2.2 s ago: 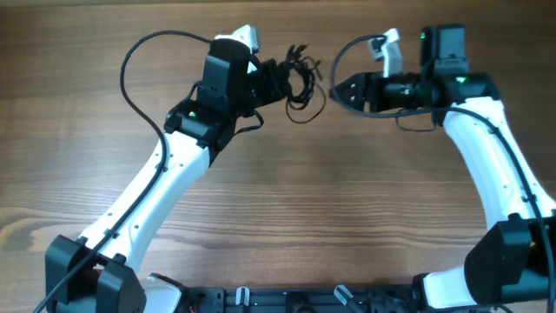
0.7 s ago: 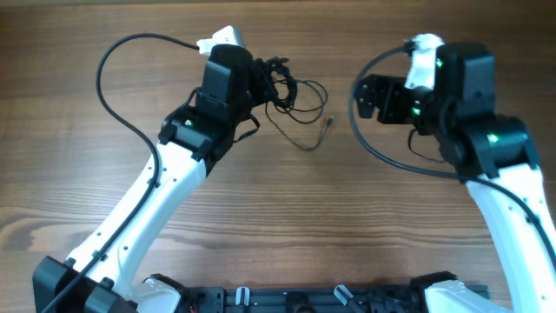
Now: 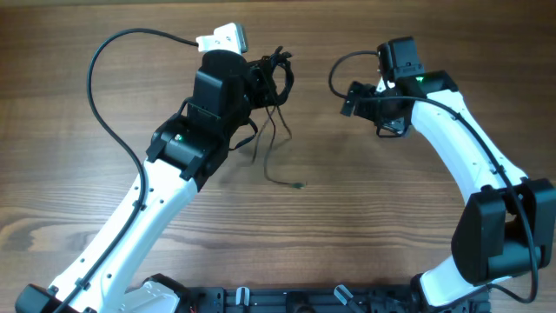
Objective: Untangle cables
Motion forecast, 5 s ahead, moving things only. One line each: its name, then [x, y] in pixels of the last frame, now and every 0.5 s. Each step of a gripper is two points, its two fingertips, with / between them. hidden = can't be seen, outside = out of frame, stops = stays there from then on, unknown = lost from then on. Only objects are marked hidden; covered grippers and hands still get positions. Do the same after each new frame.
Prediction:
tangled black cables: [276, 97] [295, 106] [305, 110] [316, 114] [325, 117] [320, 127] [321, 127] [321, 127] [320, 126] [318, 125] [316, 124]
robot's left gripper: [265, 64]/[266, 64] [281, 69]/[281, 68] [294, 69]/[294, 69] [292, 75]/[293, 75] [299, 96]/[309, 81] [301, 93]/[301, 93] [283, 100]/[291, 87] [292, 95]/[297, 88] [301, 66]/[301, 66] [276, 92]/[288, 60] [293, 92]/[302, 84]
robot's right gripper: [344, 106]/[382, 120] [319, 99]/[325, 89] [316, 90]/[318, 86] [314, 84]/[315, 84] [334, 81]/[334, 80] [325, 90]/[325, 89] [329, 89]/[329, 89] [328, 90]/[329, 89] [333, 86]/[334, 85] [338, 89]/[339, 89] [329, 94]/[330, 93]

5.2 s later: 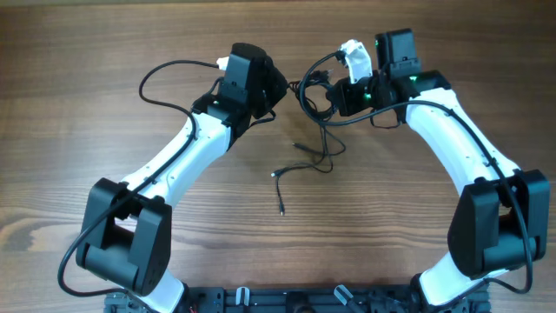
tangled black cables: [315, 123] [315, 125] [309, 117] [302, 109] [309, 108] [308, 105] [330, 102] [341, 103] [332, 107] [323, 112] [319, 106]
robot's left gripper: [284, 81]/[284, 81] [294, 102]/[300, 96] [288, 89]/[288, 89] [280, 76]/[280, 75] [289, 79]/[289, 79] [291, 65]/[291, 65] [295, 61]/[295, 61] [285, 82]/[297, 63] [302, 97]/[309, 87] [300, 91]/[300, 91] [256, 74]/[261, 62]
robot's right gripper: [328, 95]/[329, 95] [326, 97]/[327, 97] [325, 90]/[326, 89] [338, 84]/[349, 93] [315, 83]/[324, 105] [325, 70]/[337, 82] [332, 82]/[333, 82] [352, 83]/[353, 83] [342, 89]/[342, 89] [339, 93]/[340, 93] [348, 89]/[349, 89]

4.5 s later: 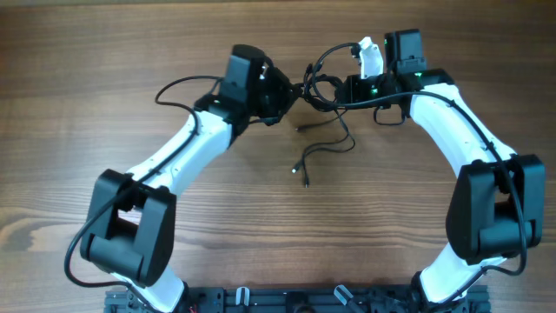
tangled black cables: [323, 112] [319, 106] [318, 116] [316, 117] [317, 117] [320, 105] [319, 95] [330, 82] [322, 101] [315, 110] [313, 117]
robot's left gripper: [300, 91]/[300, 91] [256, 74]/[261, 62] [297, 115]/[309, 104] [288, 106]/[296, 97] [295, 112]/[298, 102] [300, 55]/[300, 55] [247, 70]/[247, 70] [219, 64]/[219, 36] [243, 126]/[271, 101] [238, 113]/[238, 113] [247, 121]/[262, 89]
robot's right gripper: [339, 93]/[340, 93] [348, 89]/[349, 89] [335, 95]/[336, 95] [332, 99]/[333, 99] [334, 99]/[334, 99] [344, 96]/[345, 97] [351, 86]/[352, 86] [352, 73]/[353, 73] [343, 89]/[344, 89] [348, 94]/[350, 93] [349, 91]/[350, 91]

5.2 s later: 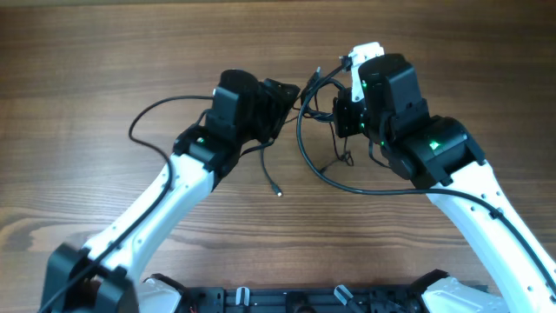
tangled black cables: [313, 120] [304, 112] [328, 116] [330, 118] [331, 119] [333, 119] [334, 120] [336, 116] [337, 112] [339, 112] [343, 115]
robot's left gripper: [287, 107]/[296, 89] [274, 89]/[275, 89] [265, 102]/[274, 84] [315, 106]/[316, 97] [319, 103]/[319, 103] [227, 75]/[226, 64] [313, 118]/[322, 89] [318, 112]/[318, 112] [336, 137]/[338, 137] [311, 185]/[312, 184] [304, 119]/[324, 110]
robot's right gripper: [341, 94]/[343, 94] [347, 94]/[348, 93] [359, 90]/[360, 90] [359, 92]/[360, 92] [362, 92]/[363, 92] [360, 96]/[362, 95] [361, 95]/[362, 95] [361, 96]/[362, 96] [359, 90]/[360, 90] [412, 54]/[413, 54] [376, 72]/[377, 72]

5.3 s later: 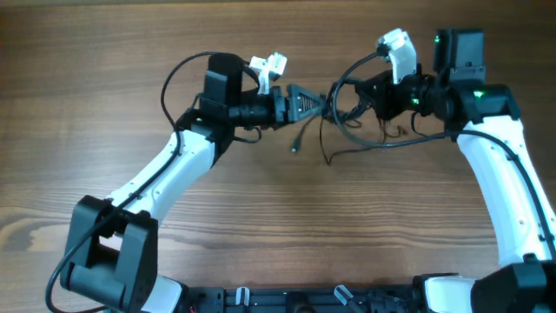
tangled black cables: [346, 116] [336, 126] [327, 136] [323, 135] [324, 127] [324, 121] [317, 123] [307, 124] [308, 126] [306, 124] [305, 123]
robot's left gripper: [313, 112]/[329, 107] [312, 108]/[319, 117] [324, 116]/[328, 121] [293, 94]/[294, 94] [310, 89]/[310, 89] [331, 106]/[332, 106] [311, 104]/[311, 104] [298, 108]/[298, 108] [303, 111]/[303, 111] stops
robot's right gripper: [360, 84]/[360, 83] [334, 115]/[334, 115] [331, 113]/[332, 113] [347, 101]/[358, 101] [346, 94]/[354, 122] [324, 96]/[324, 96] [328, 77]/[349, 97] [311, 118]/[324, 112] [300, 128]/[319, 118] [308, 129]/[320, 124] [320, 123]/[321, 123]

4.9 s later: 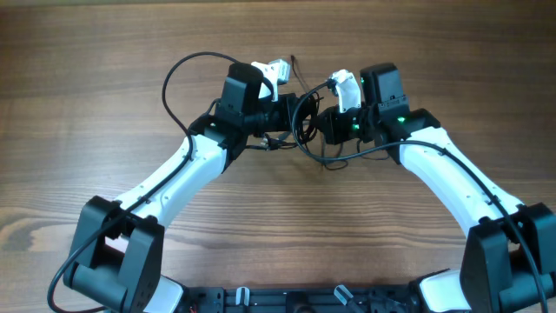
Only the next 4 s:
tangled black cables: [304, 123] [305, 122] [306, 122] [308, 124] [307, 124] [306, 122] [302, 117] [307, 114] [297, 109]
robot's left gripper: [311, 108]/[311, 108] [271, 98]/[272, 98] [304, 107]/[304, 107] [304, 107]/[304, 107] [310, 105]/[310, 104] [309, 107]/[309, 107] [290, 102]/[290, 102] [299, 103]/[299, 103] [277, 88]/[277, 88]
robot's right gripper: [315, 122]/[316, 122] [374, 109]/[384, 113] [316, 116]/[326, 114] [309, 115]/[319, 112] [312, 120]/[317, 118] [325, 117]/[326, 116] [377, 106]/[383, 108] [328, 116]/[350, 114] [376, 120]/[406, 135]

